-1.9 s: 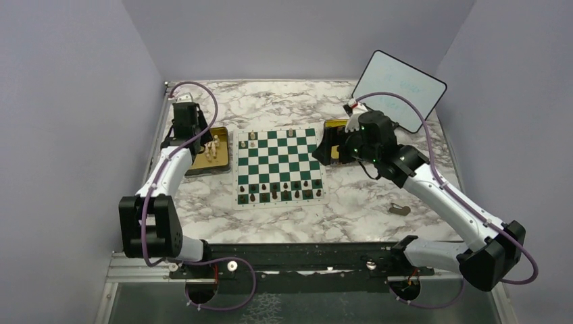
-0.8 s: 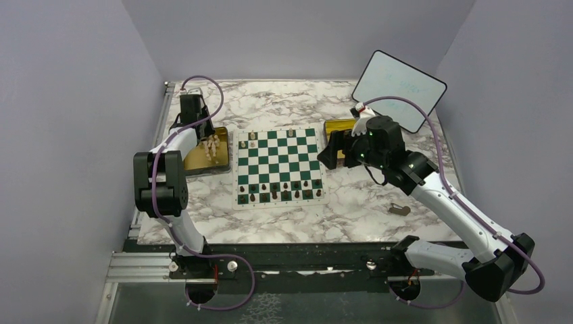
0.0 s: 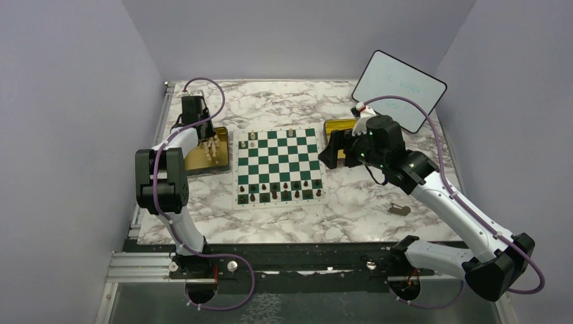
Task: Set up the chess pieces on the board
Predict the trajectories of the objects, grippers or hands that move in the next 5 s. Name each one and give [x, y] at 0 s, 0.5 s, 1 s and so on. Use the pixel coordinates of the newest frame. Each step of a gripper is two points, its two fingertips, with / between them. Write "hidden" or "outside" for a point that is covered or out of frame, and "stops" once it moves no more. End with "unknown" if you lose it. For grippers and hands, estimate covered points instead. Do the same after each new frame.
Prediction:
tall cream chess piece: [205, 141] [204, 141] [203, 140] [208, 138] [219, 134] [234, 130] [247, 128] [260, 128] [269, 130] stops
robot's left gripper: [205, 132]/[210, 131] [207, 133]/[210, 132] [206, 132]/[208, 131] [205, 130]/[207, 129] [212, 124]/[215, 123] [230, 123]/[232, 122] [242, 125]/[243, 123] [254, 123]/[255, 121] [266, 125]/[267, 124] stops
robot's right gripper: [320, 156]/[343, 150] [320, 156]/[343, 150] [322, 155]/[345, 149] [324, 157]/[347, 152] [319, 156]/[340, 152] [292, 144]/[307, 129] [265, 156]/[273, 135] [259, 145]/[269, 128] [259, 142]/[269, 125] [264, 139]/[269, 130] [266, 136]/[269, 132]

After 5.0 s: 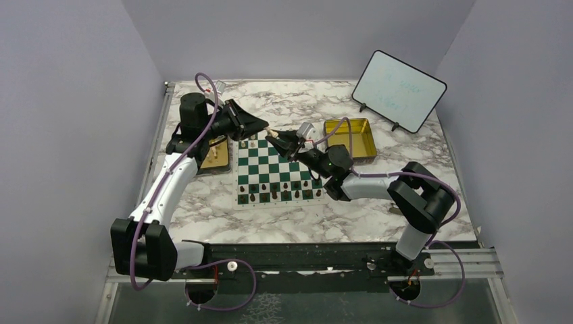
tall cream chess piece: [271, 132] [274, 136] [278, 141] [278, 141] [279, 141] [279, 133] [282, 125] [284, 122] [284, 120] [282, 118] [275, 114]
small cream pawn: hidden hidden hidden hidden hidden hidden hidden hidden hidden [288, 135] [308, 154]
robot's left gripper: [267, 124]/[268, 123] [270, 128]/[271, 126] [272, 132]/[273, 131] [274, 131]/[275, 130] [274, 131]/[275, 130] [274, 120]/[275, 119] [278, 118]/[278, 116] [279, 112]/[279, 110] [279, 113]/[279, 112] [279, 111]/[279, 109] [270, 110]/[272, 110]
robot's right gripper: [266, 136]/[269, 132] [271, 140]/[274, 136] [272, 146]/[275, 141] [274, 146]/[277, 141] [274, 146]/[277, 142] [278, 160]/[283, 153] [283, 149]/[289, 141] [278, 133]/[285, 125] [278, 127]/[282, 123] [281, 139]/[282, 138] [306, 155]/[307, 154]

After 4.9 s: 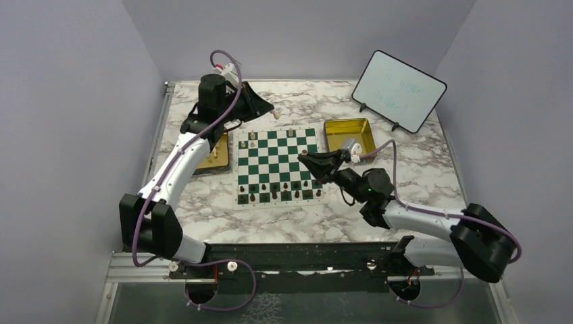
tall cream chess piece: [275, 114] hidden hidden hidden hidden hidden hidden hidden hidden [281, 132] [281, 132]
small cream pawn: [304, 152] [327, 164] [329, 166] [329, 167] [330, 167] [330, 166] [331, 166] [331, 166] [331, 166] [331, 167] [326, 171]
robot's left gripper: [271, 107]/[273, 106] [269, 123]/[271, 123] [271, 123]/[273, 124] [280, 128]/[282, 128] [282, 129]/[284, 130] [282, 129]/[284, 130] [283, 126]/[285, 126] [282, 127]/[284, 127] [281, 127]/[284, 128] [277, 120]/[286, 121] [285, 113]/[294, 115]
robot's right gripper: [300, 154]/[301, 153] [324, 164]/[325, 163] [328, 168]/[329, 167] [328, 169]/[329, 168] [329, 168]/[330, 168] [329, 168]/[330, 167] [330, 168]/[331, 167] [330, 168]/[331, 167] [330, 168]/[331, 167] [329, 169]/[330, 168] [324, 173]/[326, 172]

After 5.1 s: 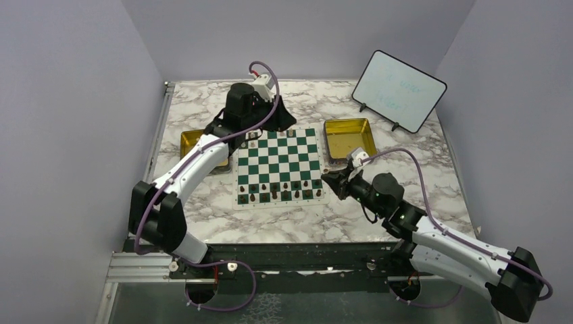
small cream pawn: [325, 172] [313, 173] [307, 166] [304, 164] [303, 163] hidden hidden hidden hidden [296, 152] [298, 150]
robot's left gripper: [287, 119]/[296, 120] [296, 152]/[302, 154] [295, 160]/[301, 162] [296, 162]/[302, 164] [298, 158]/[305, 160] [299, 160]/[306, 162] [298, 159]/[306, 160] [302, 162]/[304, 162] [300, 165]/[302, 165] [296, 150]/[297, 148] [300, 142]/[300, 141]
robot's right gripper: [323, 174]/[324, 173] [312, 174]/[313, 173] [305, 167]/[306, 166] [303, 165]/[304, 164] [300, 164]/[301, 164] [300, 165]/[301, 164] [298, 164]/[299, 163] [297, 166]/[299, 164] [299, 169]/[306, 163] [309, 166]/[317, 156] [302, 155]/[308, 146]

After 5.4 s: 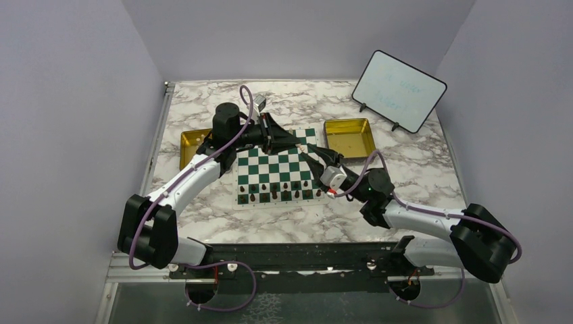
robot's left gripper: [300, 142]/[301, 141] [300, 142]/[300, 140] [292, 142]/[296, 134] [240, 125]/[261, 121] [225, 149]/[250, 150] stops
robot's right gripper: [301, 152]/[306, 144] [300, 148]/[302, 145] [303, 141]/[303, 140] [298, 131]/[298, 130] [292, 144]/[293, 144] [292, 152]/[292, 152] [292, 153]/[295, 152] [292, 151]/[294, 151] [293, 146]/[295, 146] [292, 142]/[294, 141] [292, 142]/[293, 142]

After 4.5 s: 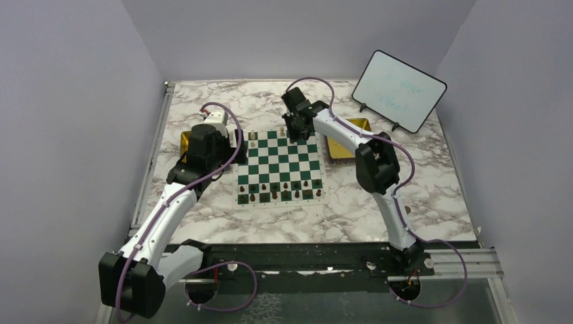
robot's left gripper: [219, 147]/[246, 148] [220, 147]/[246, 149] [220, 147]/[246, 149] [216, 151]/[241, 150] [203, 146]/[216, 142] [209, 137]/[215, 136] [212, 141]/[216, 140] [215, 142]/[217, 141] [213, 137]/[215, 137] [222, 125]/[223, 125] [266, 127]/[267, 127]
robot's right gripper: [292, 142]/[294, 141] [292, 142]/[293, 142] [289, 143]/[295, 142] [287, 141]/[297, 138] [289, 144]/[299, 141] [292, 151]/[301, 148] [292, 150]/[301, 147] [293, 150]/[302, 146] [297, 152]/[306, 148] [303, 159]/[316, 153] [310, 156]/[326, 150]

